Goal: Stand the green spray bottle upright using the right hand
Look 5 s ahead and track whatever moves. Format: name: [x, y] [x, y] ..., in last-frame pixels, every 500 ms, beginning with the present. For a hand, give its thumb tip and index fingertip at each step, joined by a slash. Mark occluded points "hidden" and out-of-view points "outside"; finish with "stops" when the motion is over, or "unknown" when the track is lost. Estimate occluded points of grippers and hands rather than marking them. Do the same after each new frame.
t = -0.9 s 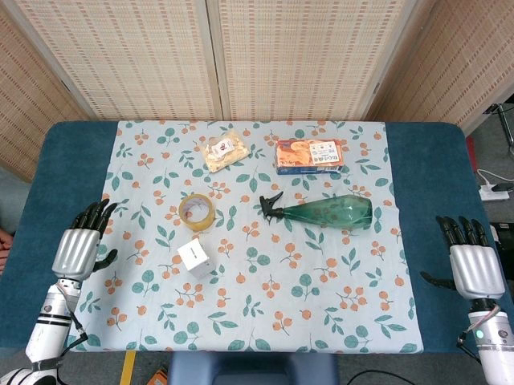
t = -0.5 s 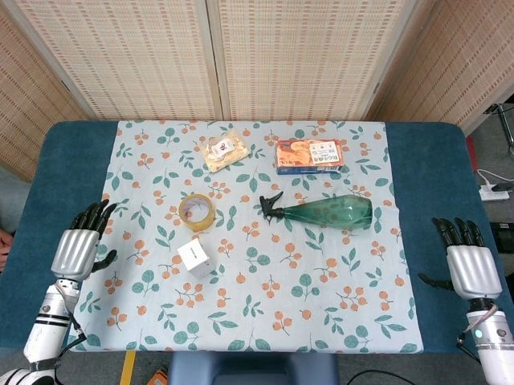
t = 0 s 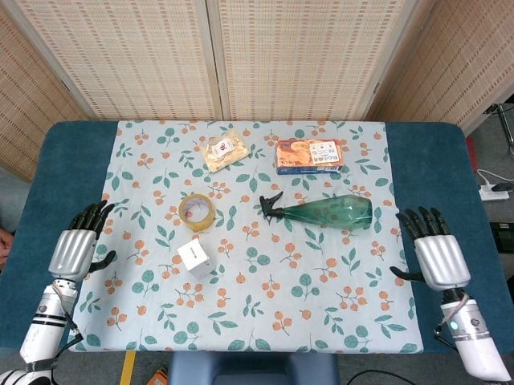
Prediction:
green spray bottle: [324, 211] [324, 211] [324, 211] [324, 211] [324, 211] [323, 213] [320, 210] [306, 201] [295, 198] [289, 200] [288, 208]
right robot hand: [391, 268]/[398, 214] [326, 224]/[318, 183] [307, 225]/[293, 187] [303, 221]/[292, 190] [283, 216]/[283, 193] [276, 215]/[280, 196] [271, 209]/[278, 193] [271, 206]/[275, 180] [272, 202]/[281, 171] [275, 200]/[293, 171] [278, 206]/[297, 179]

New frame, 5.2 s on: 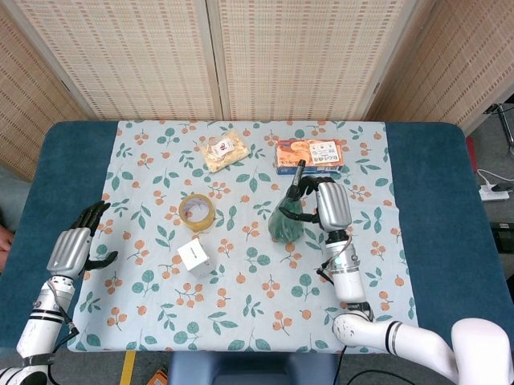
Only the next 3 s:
right robot hand: [279, 208]/[298, 183] [278, 212]/[296, 186] [280, 216]/[297, 188] [283, 221]/[295, 186] [284, 232]/[298, 182] [305, 240]/[312, 187] [360, 250]/[363, 196]

